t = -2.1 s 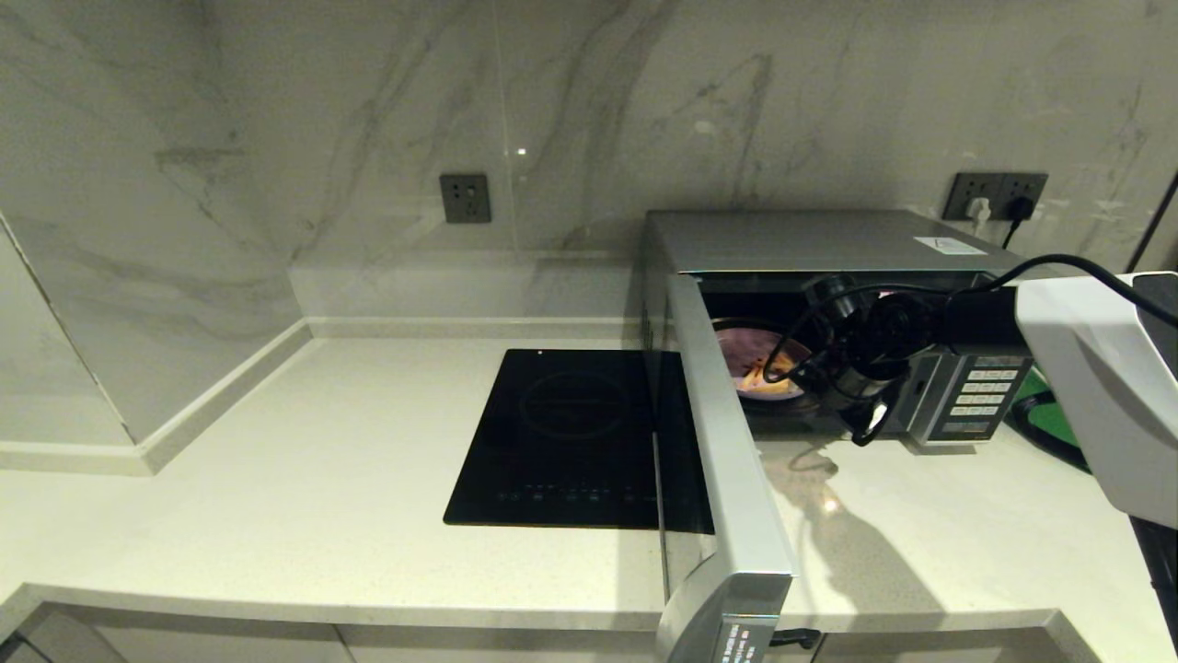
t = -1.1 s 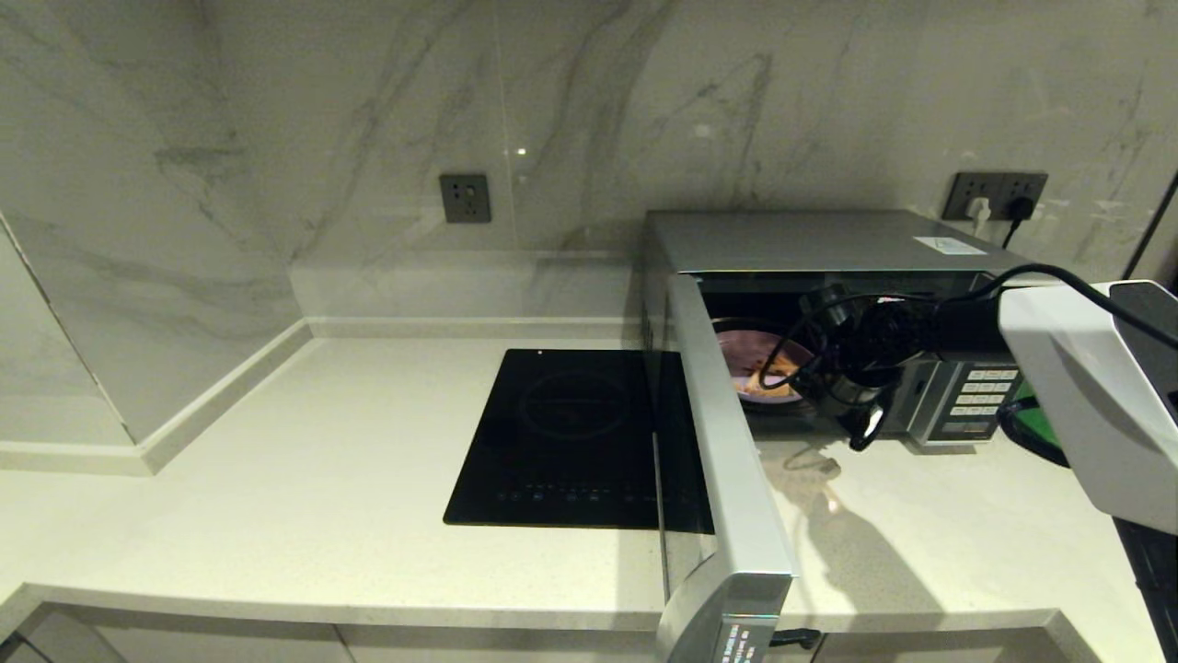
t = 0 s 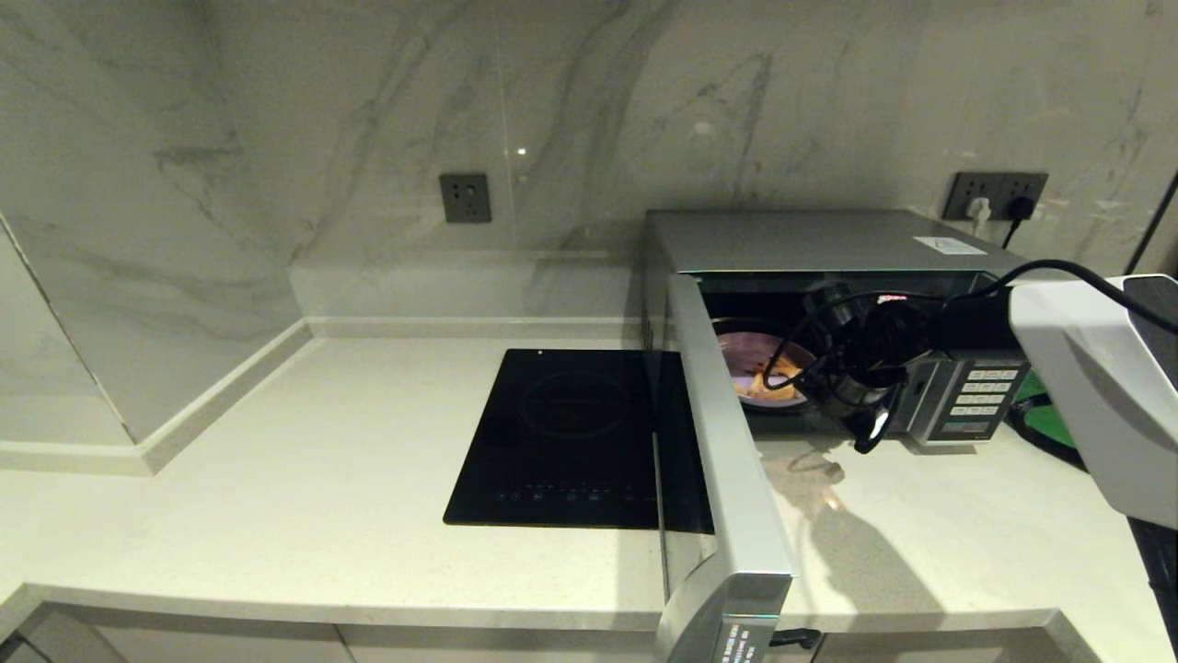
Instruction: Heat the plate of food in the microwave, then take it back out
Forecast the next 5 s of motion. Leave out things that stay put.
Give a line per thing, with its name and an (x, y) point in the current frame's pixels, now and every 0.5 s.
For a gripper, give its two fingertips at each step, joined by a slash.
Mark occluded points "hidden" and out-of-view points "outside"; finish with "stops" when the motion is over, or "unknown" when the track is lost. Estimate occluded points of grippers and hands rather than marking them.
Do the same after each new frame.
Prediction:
purple plate of fries: (762, 368) (765, 369) (780, 374) (776, 375) (771, 375) (786, 368) (814, 370) (869, 413) (1025, 487) (1135, 532) (1175, 546)
robot's right gripper: (804, 389)/(854, 434) (809, 390)/(855, 432) (824, 408)/(833, 416) (828, 411)/(830, 413) (827, 396)/(828, 397) (841, 382)/(842, 384) (869, 387)/(871, 388) (922, 433)/(924, 435) (1114, 530)/(1116, 532) outside outside

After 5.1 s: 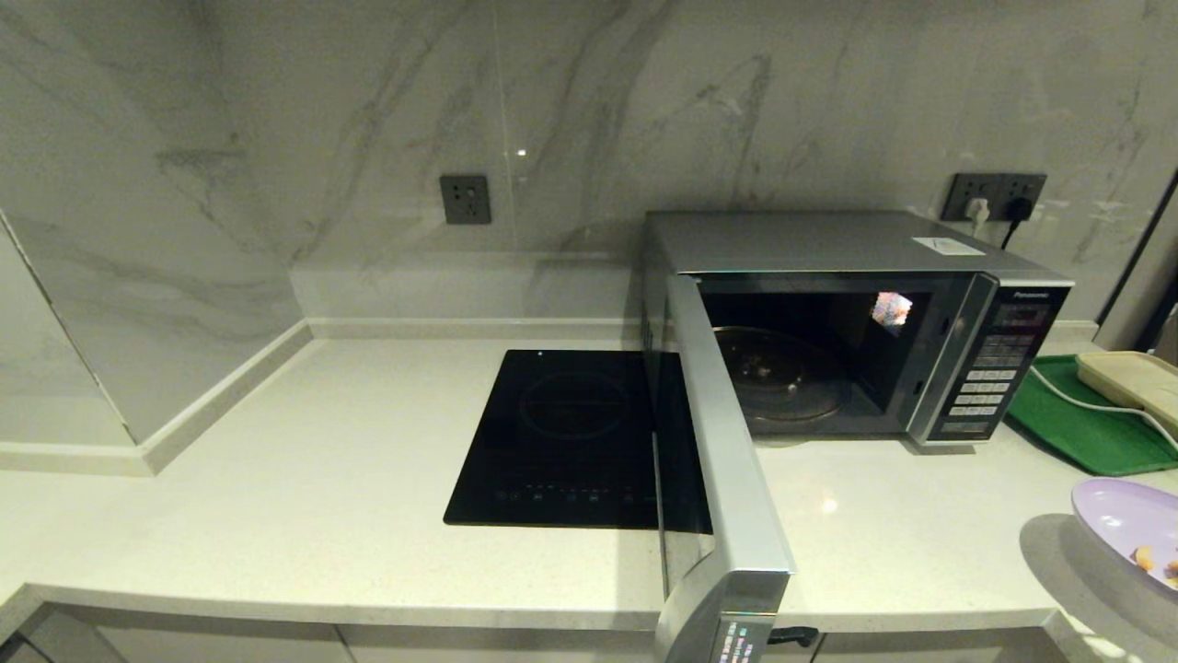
robot's right gripper: outside outside outside outside outside outside outside outside outside (1100, 303)/(1104, 304) (858, 325)/(861, 325)

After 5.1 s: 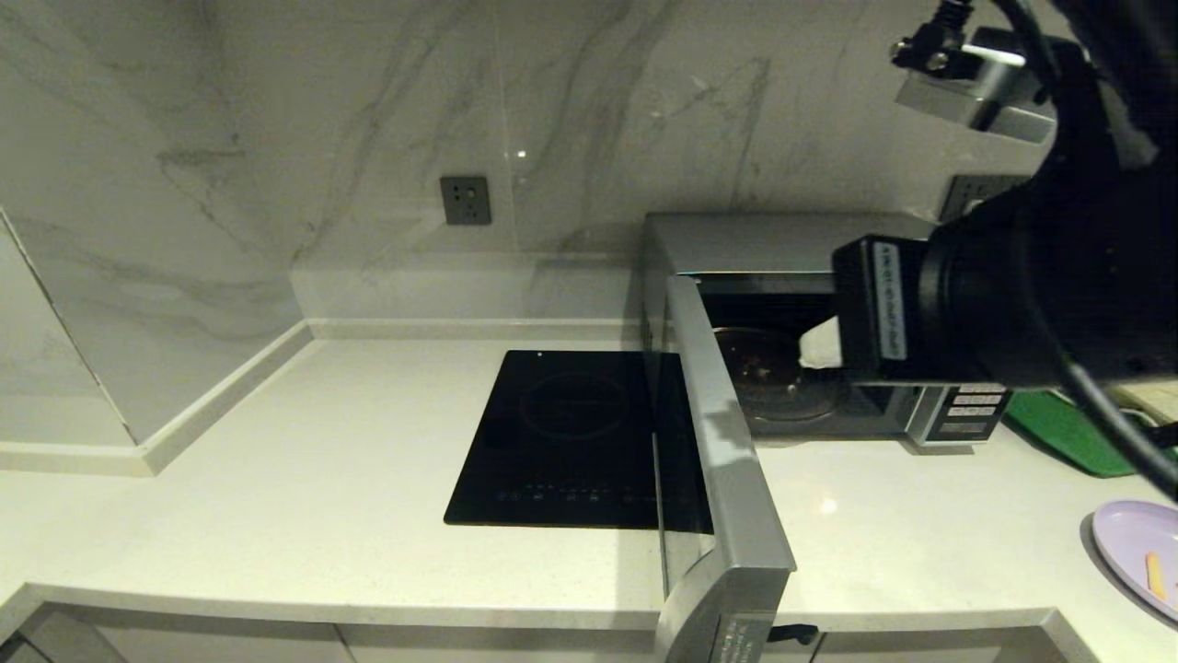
microwave door: (705, 471) (705, 471) (705, 471) (705, 471) (705, 471) (720, 470) (756, 467) (817, 452) (846, 411) (838, 374) (845, 379)
robot's right gripper: (799, 343)/(803, 343) (694, 425)/(698, 425) (661, 460)/(665, 460) (644, 485)/(648, 484) (654, 482)/(658, 482) (685, 473)/(689, 473) (729, 443)/(733, 444) (800, 419)/(803, 420) (922, 378)/(925, 380) (972, 336)/(975, 338) (1017, 322)/(1019, 324)

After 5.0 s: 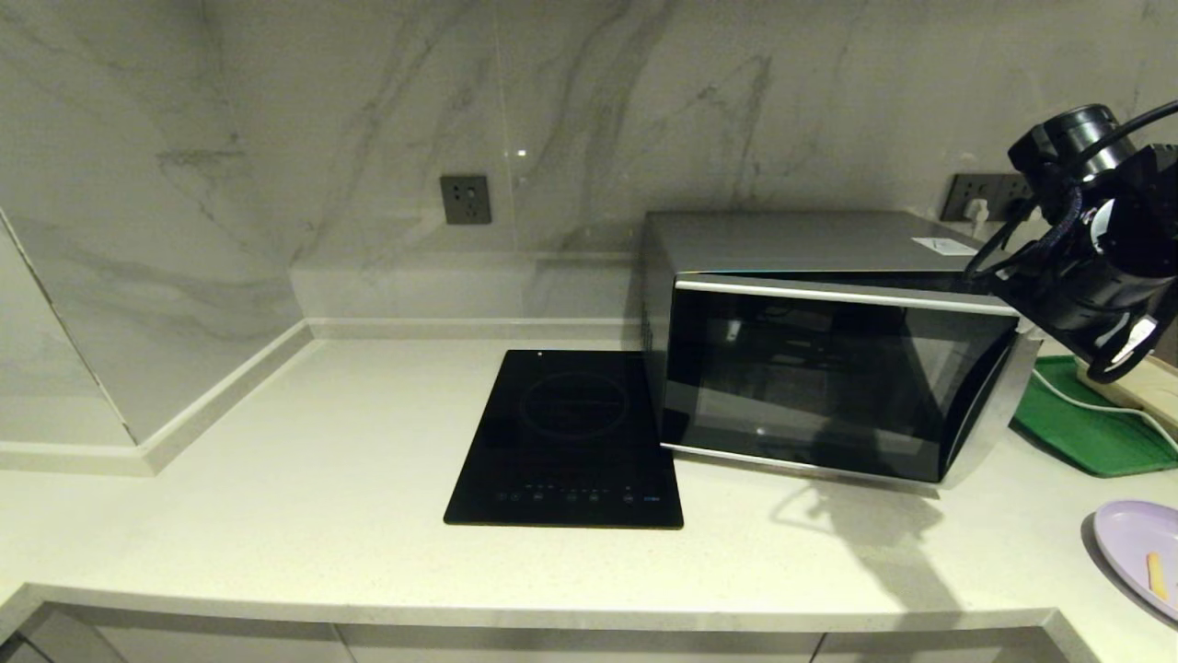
microwave door: (845, 379) (842, 377) (839, 375) (832, 370) stops
robot's right gripper: (1017, 322)/(1019, 324) (1022, 321)/(1024, 323) (995, 324)/(996, 326) (966, 305)/(967, 307) (951, 294)/(953, 295) (946, 279)/(948, 281) (939, 294)/(941, 295) (1075, 361)/(1078, 362) outside stops

